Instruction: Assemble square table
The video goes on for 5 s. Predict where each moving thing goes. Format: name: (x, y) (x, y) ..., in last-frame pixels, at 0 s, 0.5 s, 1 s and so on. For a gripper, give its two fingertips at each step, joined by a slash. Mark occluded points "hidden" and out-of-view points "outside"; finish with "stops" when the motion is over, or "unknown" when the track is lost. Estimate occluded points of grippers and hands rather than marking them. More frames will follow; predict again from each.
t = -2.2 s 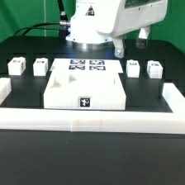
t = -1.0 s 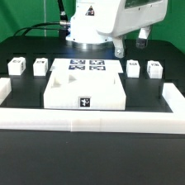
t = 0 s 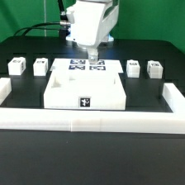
white square tabletop: (85, 90) (85, 90) (85, 90) (85, 91) (84, 92) (81, 94) (89, 95) (108, 96) (118, 98) (129, 100) (132, 100)
gripper: (95, 61)/(103, 51) (91, 64)/(92, 54) (78, 73)/(78, 64) (83, 86)/(85, 76) (82, 83)/(83, 79) (82, 81)/(83, 81) (82, 81)/(83, 81) (110, 84)/(110, 83) (127, 88)/(127, 87) (126, 89)/(126, 88) (125, 88)/(125, 87)

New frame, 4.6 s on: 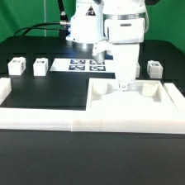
gripper: (124, 89)/(124, 88) (125, 89)/(124, 87) (125, 93)/(123, 83) (125, 94)/(123, 83) (129, 80)/(130, 71) (149, 62)/(161, 56) (153, 61)/(172, 56) (151, 61)/(177, 59) (151, 65)/(178, 64) (148, 60)/(174, 61) (147, 58)/(172, 59)

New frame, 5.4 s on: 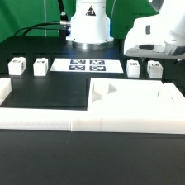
white table leg: (155, 69) (155, 69) (155, 69) (156, 69) (158, 69) (159, 68) (157, 56) (159, 49) (163, 46) (167, 44) (167, 45)
gripper: (148, 60)/(173, 61) (145, 66)/(170, 68) (146, 67)/(170, 68) (148, 68)/(172, 69) (155, 68)/(166, 69) (155, 68)/(166, 69) (151, 52)/(163, 51) (151, 41)/(163, 40) (154, 46)/(168, 45) (159, 43)/(174, 42) (159, 40)/(176, 38)

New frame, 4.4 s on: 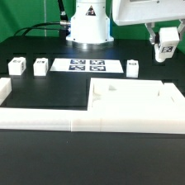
white table leg: (166, 44) (167, 45) (168, 46) (167, 56) (167, 65) (176, 71) (178, 75) (172, 80) (169, 83) (169, 85) (169, 87)
gripper: (159, 43)/(173, 41) (153, 42)/(169, 41) (159, 41)/(176, 39) (158, 48)/(175, 46) (158, 62)/(174, 61) (173, 64)/outside (173, 72)/outside (163, 75)/(179, 75) (157, 81)/(173, 81) (159, 85)/(175, 84) (154, 85)/(182, 84)

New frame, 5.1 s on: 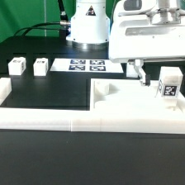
gripper: (151, 85)/outside (150, 85)/outside (157, 80)/outside (151, 82)/outside (150, 79)/outside (160, 79)/(177, 79) (161, 78)/(177, 80) (168, 77)/(177, 82) (172, 78)/(179, 83) (160, 77)/outside (153, 80)/outside

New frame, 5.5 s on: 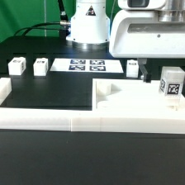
gripper: (152, 82)/(183, 83) (160, 82)/(178, 84) (165, 82)/(178, 86) (169, 82)/(179, 88) (162, 82)/outside (151, 84)/outside (150, 84)/outside (160, 84)/(178, 84) (160, 83)/(174, 86) (164, 82)/(168, 86) (159, 80)/(175, 89)

